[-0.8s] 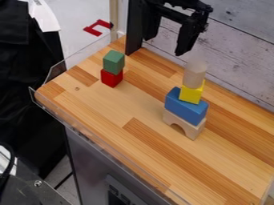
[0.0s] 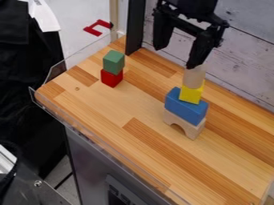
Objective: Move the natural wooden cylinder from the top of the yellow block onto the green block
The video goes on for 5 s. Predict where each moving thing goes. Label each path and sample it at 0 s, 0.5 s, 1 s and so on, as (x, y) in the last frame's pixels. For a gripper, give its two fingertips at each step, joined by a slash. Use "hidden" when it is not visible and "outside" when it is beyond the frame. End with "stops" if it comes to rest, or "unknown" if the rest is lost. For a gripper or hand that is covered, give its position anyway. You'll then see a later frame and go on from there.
natural wooden cylinder: (194, 74) (194, 74) (197, 75) (197, 76) (189, 57) (159, 30) (134, 36) (120, 41) (115, 45) (111, 47) (111, 48)
black robot gripper: (158, 48)/(191, 67) (179, 57)/(210, 78) (184, 63)/(212, 81) (183, 68)/(207, 81) (175, 50)/(196, 60) (144, 25)/(167, 32) (120, 32)/(141, 37) (106, 37)/(127, 41) (102, 42)/(122, 45) (98, 44)/(118, 47) (97, 45)/(121, 48)

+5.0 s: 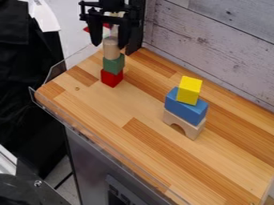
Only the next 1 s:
black robot gripper: (97, 45)/(121, 48) (97, 39)/(130, 44) (127, 39)/(163, 47)

